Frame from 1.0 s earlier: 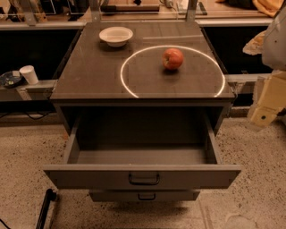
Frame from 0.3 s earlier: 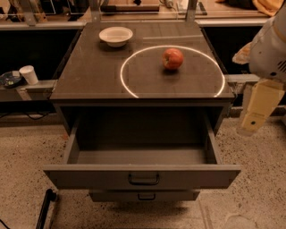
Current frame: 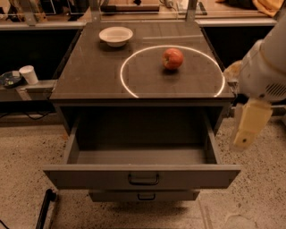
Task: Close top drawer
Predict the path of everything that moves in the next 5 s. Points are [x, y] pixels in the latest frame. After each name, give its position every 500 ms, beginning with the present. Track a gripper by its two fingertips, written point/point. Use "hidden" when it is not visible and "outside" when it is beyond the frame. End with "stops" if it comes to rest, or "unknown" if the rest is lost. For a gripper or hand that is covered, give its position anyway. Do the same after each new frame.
grey drawer with black handle: [143, 148] [143, 148] [143, 148] [143, 148] [143, 148] [143, 148] [143, 146] [143, 145] [143, 144] [143, 133] [143, 133]
robot gripper with yellow fingers: [224, 75]/[236, 149] [208, 135]/[217, 175] [191, 195]/[198, 201] [190, 206]/[196, 213] [189, 217]/[194, 224] [187, 201]/[192, 208] [186, 189]/[189, 197] [184, 181]/[188, 196] [184, 176]/[190, 208] [185, 158]/[195, 216] [184, 162]/[190, 206]

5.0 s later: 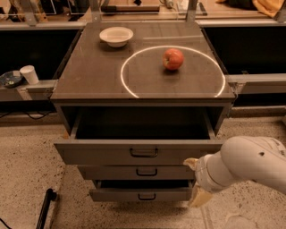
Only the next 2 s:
grey drawer with black handle: [143, 133] [143, 134] [143, 136] [142, 129] [142, 121]
robot gripper with yellow fingers: [184, 162]/[190, 206] [183, 166]/[185, 185] [185, 165]/[187, 171] [182, 155]/[184, 174] [178, 136]/[183, 184]

